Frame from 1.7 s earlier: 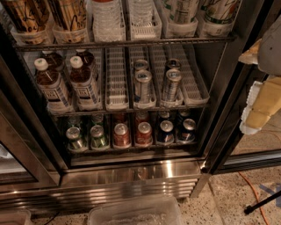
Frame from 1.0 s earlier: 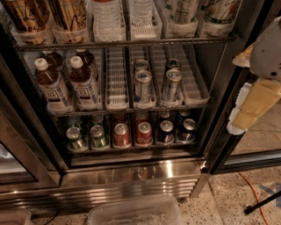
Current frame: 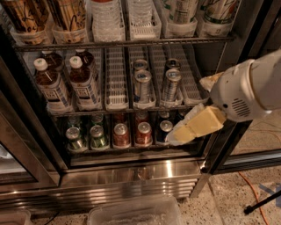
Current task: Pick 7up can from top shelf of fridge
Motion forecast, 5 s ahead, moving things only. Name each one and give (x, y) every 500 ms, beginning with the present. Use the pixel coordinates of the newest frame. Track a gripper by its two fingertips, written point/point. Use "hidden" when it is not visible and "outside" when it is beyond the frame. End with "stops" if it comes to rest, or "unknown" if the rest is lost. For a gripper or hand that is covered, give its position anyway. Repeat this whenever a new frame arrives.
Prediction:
robot gripper with yellow fingers: (168, 140)/(201, 81) (158, 138)/(200, 83) (148, 136)/(199, 84) (148, 126)/(205, 78) (149, 118)/(208, 73) (151, 107)/(213, 64) (153, 98)/(220, 57) (147, 89)/(218, 55) (144, 83)/(217, 56) (144, 82)/(218, 55) (146, 77)/(219, 50)

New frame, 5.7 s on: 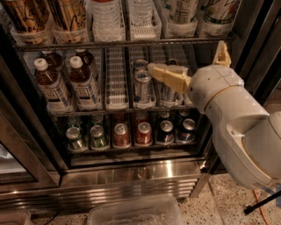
robot gripper with yellow fingers: (149, 68)/(222, 42) (153, 59)/(227, 37) (156, 52)/(230, 33) (160, 57)/(230, 32) (164, 56)/(227, 32) (169, 51)/(220, 32) (174, 46)/(212, 32) (173, 44)/(209, 30) (170, 39)/(210, 23) (170, 33)/(209, 17) (170, 29)/(206, 13)

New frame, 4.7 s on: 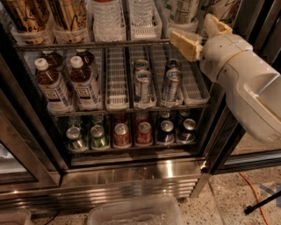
silver and green 7up can: (183, 12) (183, 12) (183, 12) (182, 12) (181, 11) (181, 11) (181, 11) (184, 7) (187, 3) (190, 1) (191, 1)
robot gripper with yellow fingers: (170, 32)/(208, 15) (168, 26)/(204, 10) (163, 16)/(199, 1) (163, 14)/(198, 1) (162, 13)/(197, 0) (163, 13)/(196, 0) (163, 13)/(196, 0) (166, 7)/(198, 0) (170, 2)/(202, 0) (172, 0)/(205, 0) (173, 0)/(206, 0)

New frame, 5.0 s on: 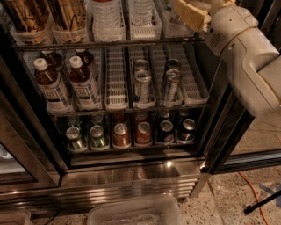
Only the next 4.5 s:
silver and green 7up can: (191, 1) (191, 4) (191, 7) (193, 15) (195, 22) (194, 29) (189, 33) (177, 51) (169, 69) (165, 80)
robot gripper with yellow fingers: (173, 0)/(206, 0) (172, 4)/(207, 0) (171, 9)/(207, 0) (173, 19)/(210, 3) (174, 32)/(212, 12) (174, 40)/(210, 20) (170, 46)/(205, 25) (161, 68)/(192, 39) (154, 87)/(184, 55) (150, 98)/(180, 66)

